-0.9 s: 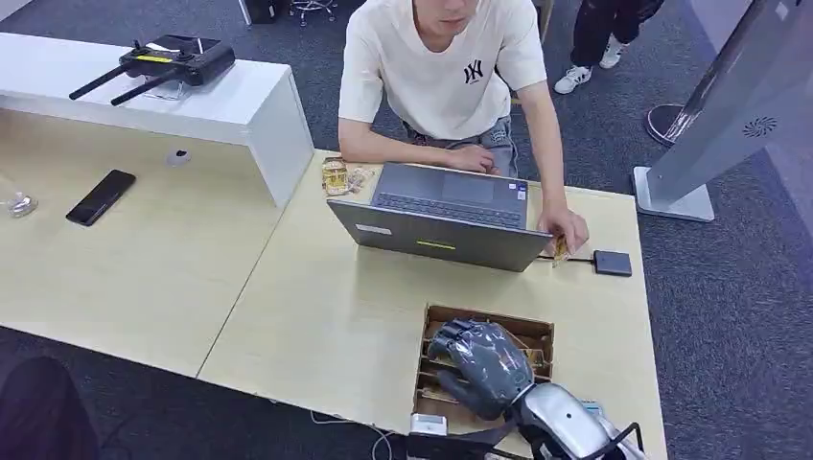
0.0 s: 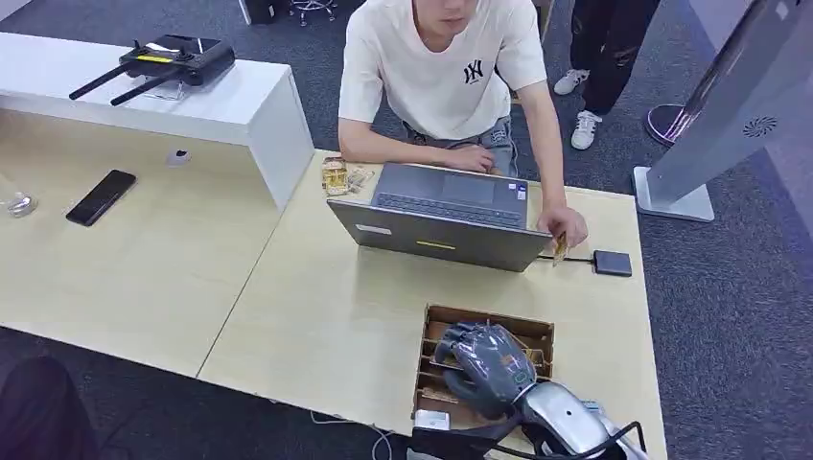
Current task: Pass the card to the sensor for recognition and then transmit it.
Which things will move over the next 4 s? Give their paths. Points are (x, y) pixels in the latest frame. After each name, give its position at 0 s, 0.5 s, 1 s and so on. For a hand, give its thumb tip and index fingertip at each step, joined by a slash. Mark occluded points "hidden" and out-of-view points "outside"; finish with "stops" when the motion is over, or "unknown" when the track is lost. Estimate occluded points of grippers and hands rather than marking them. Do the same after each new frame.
yellow card: (452, 360) (452, 364) (449, 363) (443, 341) (470, 315) (488, 306) (488, 249) (479, 182) (484, 137)
robot hand: (446, 375)/(437, 358) (446, 374)/(442, 363) (449, 367)/(445, 359) (465, 342)/(459, 333) (500, 308)/(491, 302) (508, 284)/(496, 282) (507, 220)/(493, 219) (498, 149)/(486, 145) (506, 107)/(495, 98)
seated person's right hand (as seen in image): (547, 236)/(568, 245) (547, 233)/(565, 243) (548, 233)/(562, 244) (549, 233)/(564, 243) (550, 233)/(566, 243) (546, 228)/(561, 235) (541, 224)/(558, 233) outside (466, 137)/(483, 136)

